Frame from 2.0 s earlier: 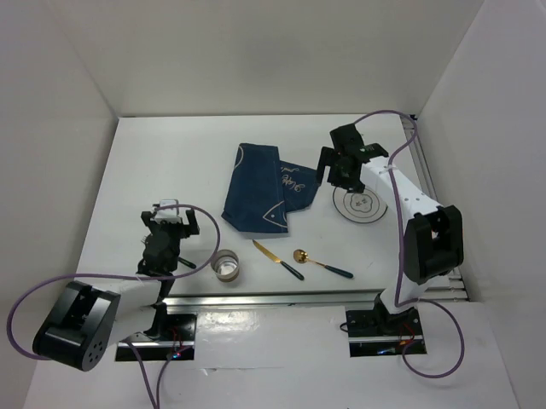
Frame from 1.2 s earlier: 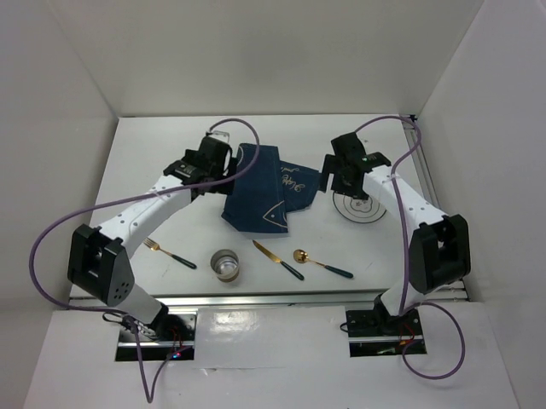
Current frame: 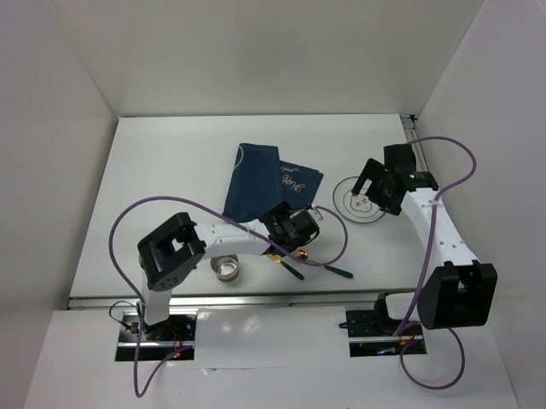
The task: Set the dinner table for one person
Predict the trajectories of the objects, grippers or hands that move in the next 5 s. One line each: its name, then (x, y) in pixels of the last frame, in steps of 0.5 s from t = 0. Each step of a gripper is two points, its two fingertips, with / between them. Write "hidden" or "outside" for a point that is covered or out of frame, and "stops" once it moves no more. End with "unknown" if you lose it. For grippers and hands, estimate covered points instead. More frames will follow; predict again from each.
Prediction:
navy cloth placemat: (268, 188) (268, 188) (270, 184) (255, 182) (243, 185) (242, 187) (242, 187) (241, 187) (237, 184) (230, 178) (251, 155)
robot's left gripper: (265, 219)/(279, 239) (266, 220)/(271, 228) (266, 203)/(266, 203) (206, 177)/(206, 177) (191, 212)/(191, 212) (188, 211)/(188, 211) (186, 213)/(186, 213) (185, 215)/(185, 215) (176, 194)/(176, 194) (151, 149)/(151, 149) (169, 123)/(169, 123)
robot's right gripper: (355, 194)/(380, 208) (354, 193)/(379, 207) (348, 193)/(373, 206) (281, 189)/(304, 189) (256, 175)/(276, 172) (247, 174)/(264, 172) (250, 180)/(268, 181) (259, 181)/(261, 182) (265, 151)/(265, 151) (305, 144)/(305, 144) (324, 100)/(324, 100)

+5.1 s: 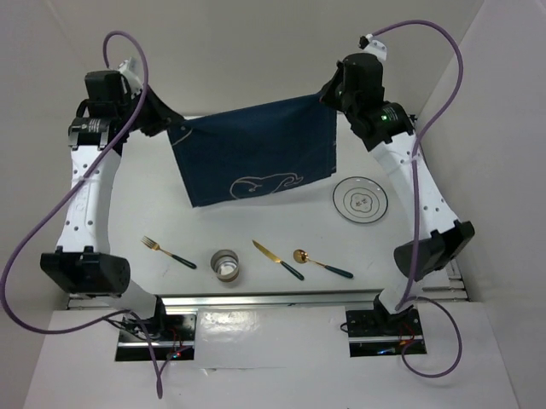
navy cloth placemat: (257, 149) (257, 153) (256, 193) (257, 200) (257, 198) stops
metal cup: (225, 265) (225, 265) (225, 265) (225, 265) (225, 265) (225, 265) (225, 265) (226, 265) (252, 222) (291, 163) (304, 159)
robot's left gripper: (180, 118)/(180, 118) (189, 129)/(189, 129) (180, 214)/(197, 203) (203, 206)/(203, 206) (206, 208)/(206, 208) (199, 206)/(203, 205) (162, 177)/(179, 168) (149, 199)/(165, 189) (147, 203)/(163, 193) (155, 223)/(170, 212) (157, 233)/(172, 221)
robot's right gripper: (327, 87)/(327, 87) (329, 112)/(329, 112) (311, 220)/(338, 227) (306, 205)/(306, 205) (306, 203)/(306, 203) (303, 201)/(308, 202) (236, 211)/(262, 204) (229, 263)/(246, 253) (240, 232)/(240, 232) (312, 152)/(312, 152) (317, 157)/(317, 157)

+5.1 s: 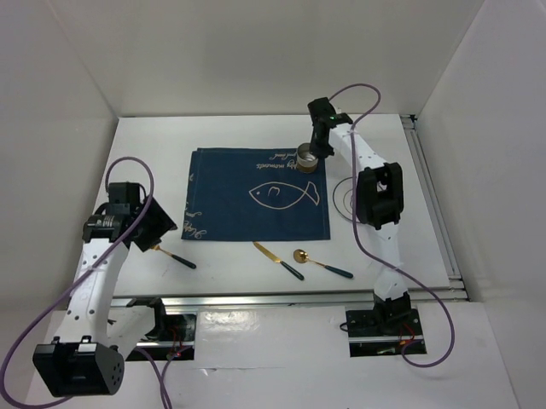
gold fork with dark handle: (169, 253) (169, 253) (167, 251) (171, 243) (208, 193) (215, 195) stops
white patterned plate: (360, 200) (360, 200) (360, 200) (360, 200) (360, 200) (360, 200) (360, 200) (358, 198) (341, 186) (296, 182) (257, 191)
robot's left gripper: (159, 240)/(174, 227) (168, 263)/(183, 248) (177, 266)/(187, 254) (175, 252)/(175, 252) (206, 203)/(206, 203) (213, 211)/(217, 211) (210, 200)/(232, 200) (198, 201)/(223, 199) (183, 208)/(209, 202) (178, 206)/(203, 197) (176, 207)/(202, 199)
robot's right gripper: (318, 157)/(319, 158) (307, 148)/(332, 154) (318, 145)/(346, 152) (330, 165)/(357, 173) (375, 193)/(397, 212) (380, 217)/(394, 240) (368, 218)/(377, 239) (362, 212)/(366, 224) (375, 204)/(375, 204) (301, 200)/(301, 200) (276, 197)/(276, 197)

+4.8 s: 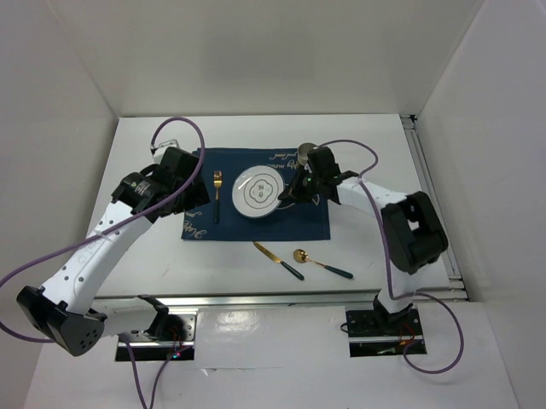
gold knife with dark handle: (278, 260) (278, 260) (278, 260) (278, 260) (277, 261) (281, 252) (298, 215) (298, 195) (295, 197) stops
gold spoon with dark handle: (322, 264) (322, 264) (322, 264) (322, 264) (322, 264) (322, 264) (322, 264) (322, 264) (322, 264) (322, 264) (310, 264)
robot's left gripper: (177, 206)/(203, 197) (178, 208)/(204, 200) (182, 207)/(208, 201) (186, 208)/(212, 202) (187, 208)/(213, 202) stops
robot's right gripper: (280, 197)/(280, 197) (267, 191)/(285, 201) (282, 239)/(300, 239) (292, 279)/(308, 275) (291, 277)/(299, 273) (289, 283)/(293, 281) (298, 242)/(303, 241) (297, 213)/(301, 214) (287, 211)/(303, 215) (307, 244)/(317, 244) (296, 260)/(297, 260)

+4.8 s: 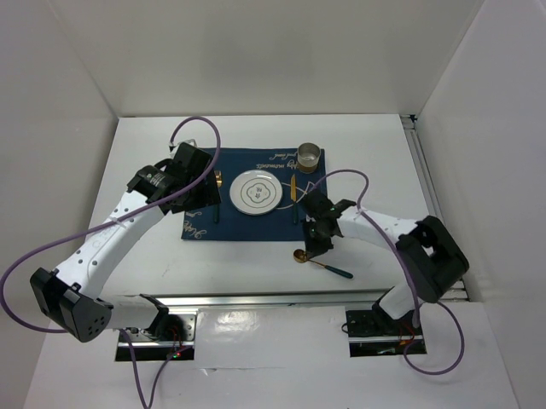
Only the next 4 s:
gold spoon with dark handle: (322, 264) (286, 262) (279, 261) (274, 260) (270, 264) (280, 231) (305, 195) (311, 198) (311, 198)
robot's left gripper: (190, 205)/(215, 200) (189, 206)/(215, 200) (188, 206)/(214, 200) (182, 206)/(209, 201) (184, 204)/(211, 199) (188, 194)/(215, 188) (193, 190)/(220, 185) stops
robot's right gripper: (307, 257)/(307, 256) (264, 259)/(265, 259) (257, 245)/(272, 240) (281, 269)/(299, 261) (281, 276)/(285, 273) (285, 251)/(288, 249) (306, 209)/(310, 209) (303, 209)/(315, 211) (313, 179)/(340, 187)

